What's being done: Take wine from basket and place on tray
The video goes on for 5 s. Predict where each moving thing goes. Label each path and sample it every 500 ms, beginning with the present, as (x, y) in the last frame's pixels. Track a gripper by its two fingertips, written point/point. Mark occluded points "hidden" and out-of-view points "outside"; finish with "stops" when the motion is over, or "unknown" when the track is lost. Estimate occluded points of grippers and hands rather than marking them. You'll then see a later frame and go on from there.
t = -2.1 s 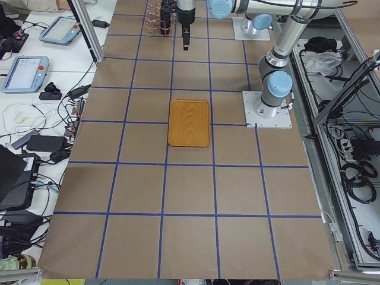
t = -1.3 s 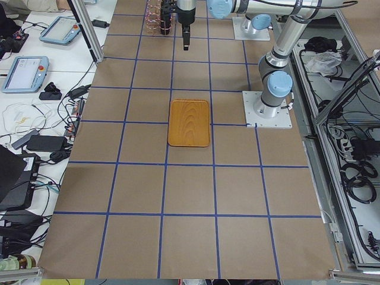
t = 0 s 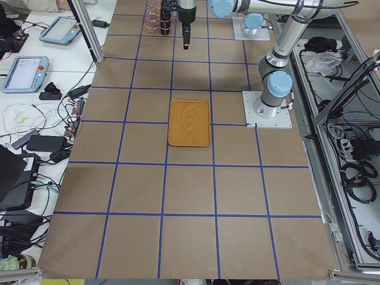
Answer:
dark wine bottle: (167, 12) (167, 12) (167, 12) (167, 12) (167, 10) (166, 4) hidden hidden hidden (188, 30) (188, 40)
robot's right gripper: outside outside outside outside outside outside outside outside outside (192, 21)/(193, 18) (191, 38)/(192, 35)

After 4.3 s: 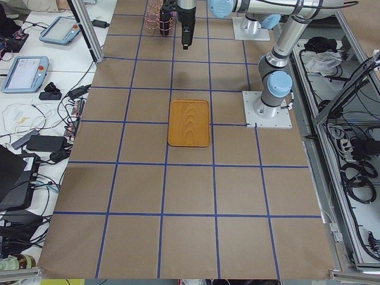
dark wine bottle: (188, 27) (188, 36) (188, 46) (188, 51) stops
robot's left gripper: (186, 50)/(185, 38) (185, 50)/(185, 38) (185, 50)/(184, 38) (185, 50)/(185, 38) (185, 49)/(185, 37) (185, 49)/(185, 37) (187, 38)/(189, 27) (189, 32)/(193, 22) (186, 35)/(191, 25) (185, 43)/(190, 33) (186, 44)/(190, 36)
robot's right gripper: (193, 13)/(194, 10) (191, 34)/(192, 31) (192, 41)/(193, 38) (192, 42)/(194, 39) (186, 37)/(189, 29) (177, 4)/outside outside outside outside stops

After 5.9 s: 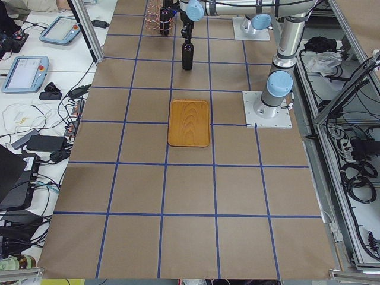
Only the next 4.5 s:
dark wine bottle: (188, 52) (187, 51) (177, 60) (174, 73) (179, 90) (184, 107) (185, 108) stops
robot's left gripper: (187, 43)/(190, 38) (187, 41)/(189, 38) (178, 45)/(180, 42) (170, 65)/(172, 61) (177, 87)/(178, 83) (183, 97)/(184, 92) (184, 98)/(186, 93) (183, 94)/(186, 81) (181, 69)/(182, 56) (186, 47)/(187, 34)

